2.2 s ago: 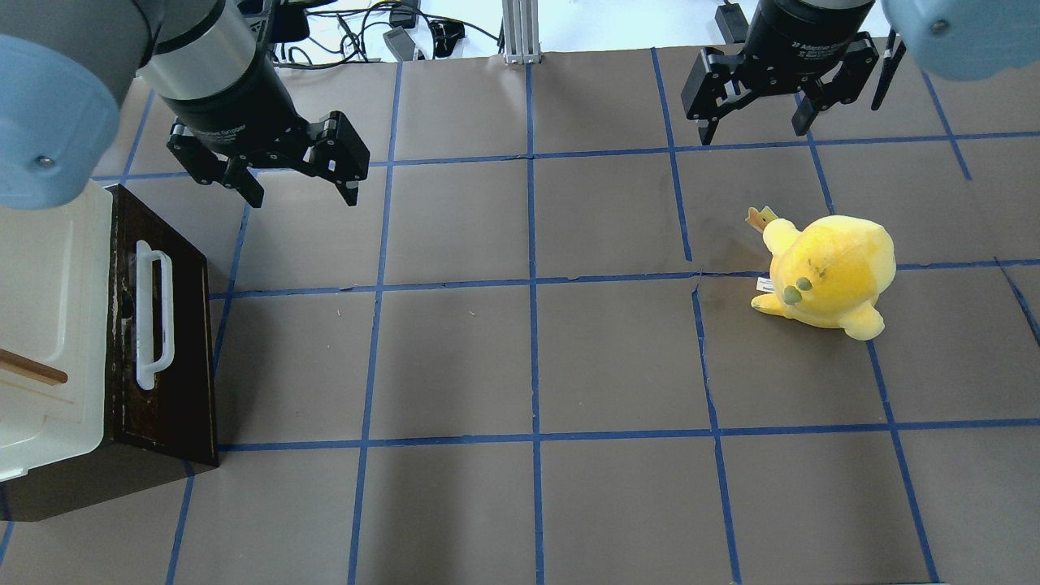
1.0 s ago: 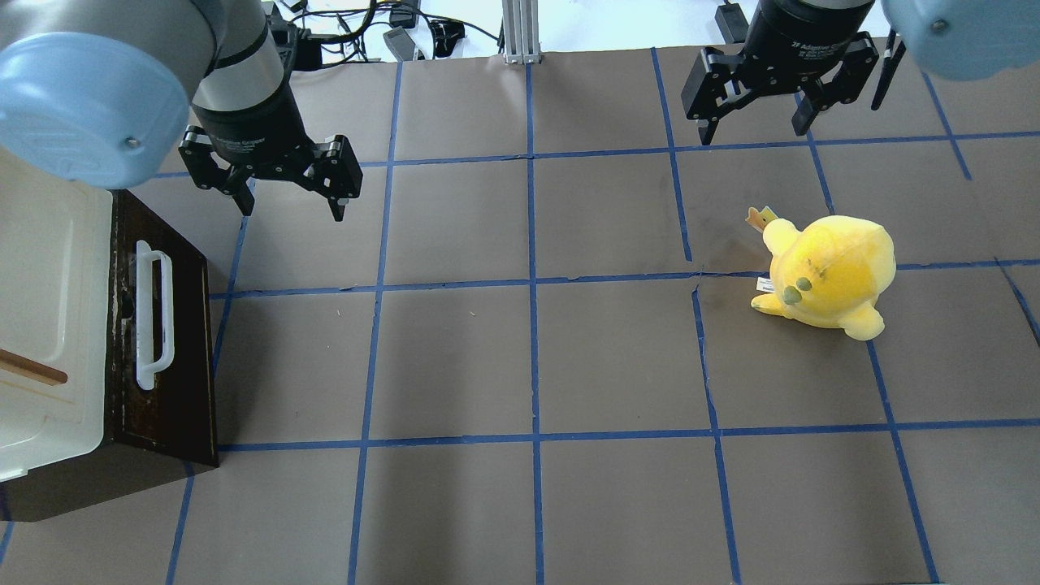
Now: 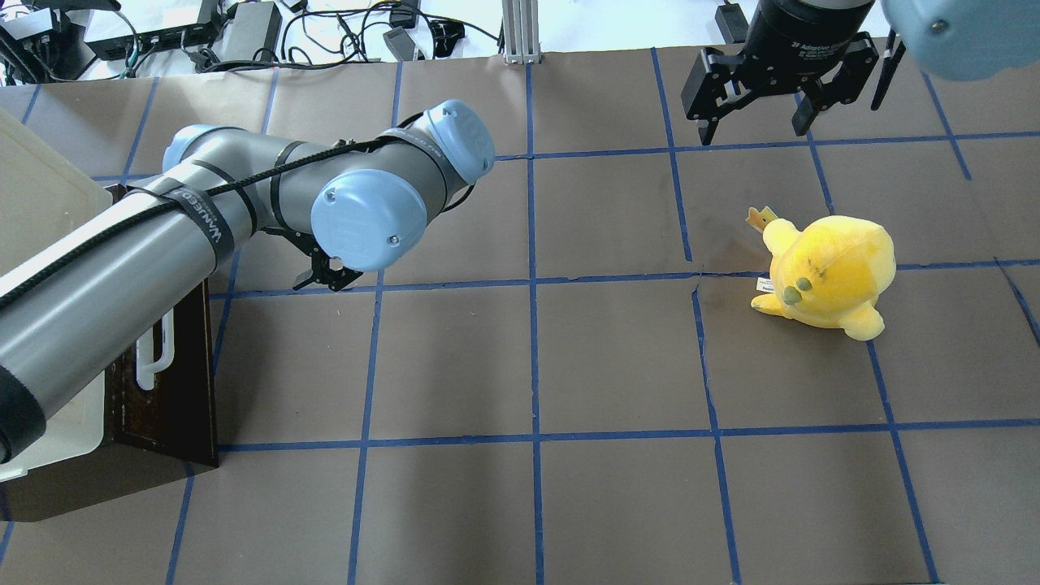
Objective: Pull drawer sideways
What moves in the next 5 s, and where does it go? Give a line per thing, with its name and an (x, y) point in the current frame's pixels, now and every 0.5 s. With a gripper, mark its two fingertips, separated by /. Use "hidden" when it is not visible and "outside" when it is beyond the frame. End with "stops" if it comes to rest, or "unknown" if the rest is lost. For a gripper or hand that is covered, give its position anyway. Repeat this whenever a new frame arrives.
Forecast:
robot's left gripper: (234, 239)/(293, 282) (232, 268)/(281, 307) (185, 273)/(232, 313) (164, 288)/(214, 320) (154, 294)/(203, 322) (139, 295)/(184, 326) (143, 307)/(162, 322) (146, 312)/(158, 321) (149, 307)/(160, 316) (157, 305)/(167, 314) (164, 304)/(175, 312)

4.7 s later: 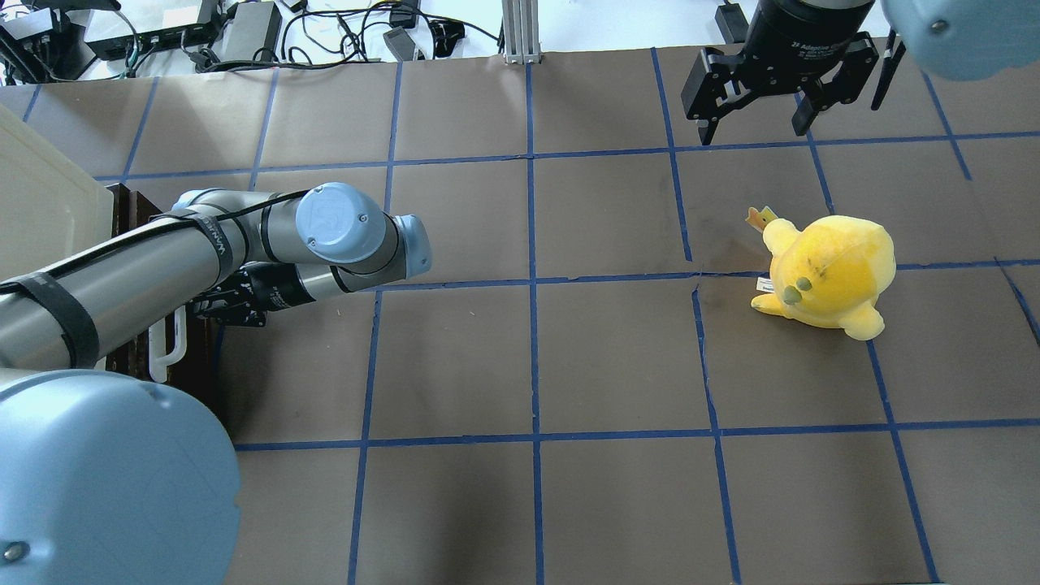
dark wooden drawer with white handle: (114, 327) (120, 326) (126, 325) (133, 322) (143, 320) (154, 317) (161, 315) (169, 313) (175, 313) (179, 315) (183, 318)
robot's left gripper: (160, 304)/(171, 313) (165, 303)/(176, 312) (172, 300)/(182, 309) (181, 296)/(191, 305) (193, 293)/(202, 302) (206, 288)/(215, 297) (216, 285)/(225, 295) (222, 284)/(231, 294) (228, 280)/(237, 290) (232, 280)/(241, 290) (222, 265)/(253, 299)

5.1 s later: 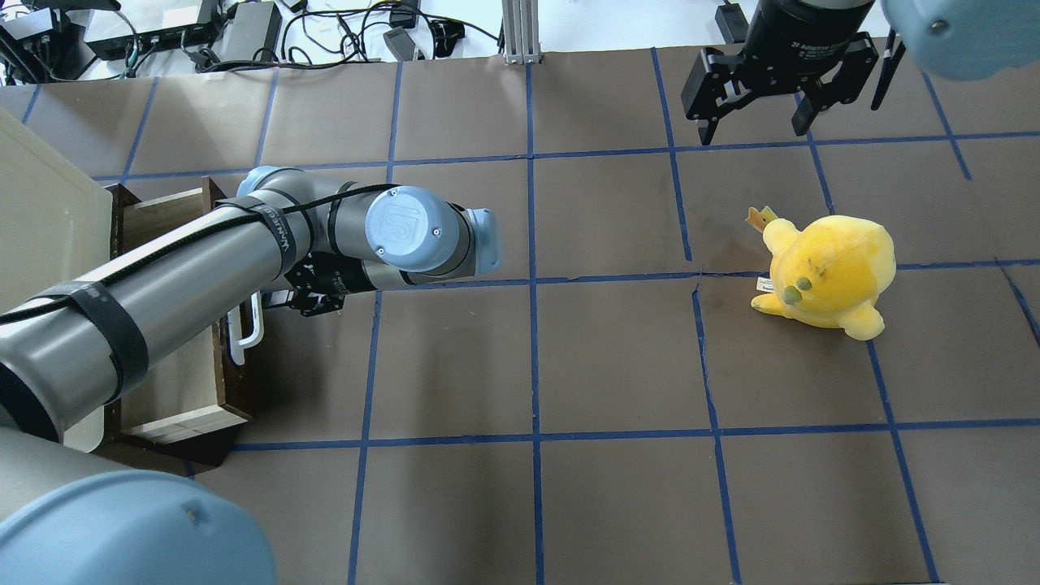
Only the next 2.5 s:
robot's left gripper: (217, 260)/(255, 298) (182, 248)/(253, 287) (173, 257)/(273, 280) (190, 239)/(288, 234) (205, 226)/(295, 214) (236, 214)/(321, 207)

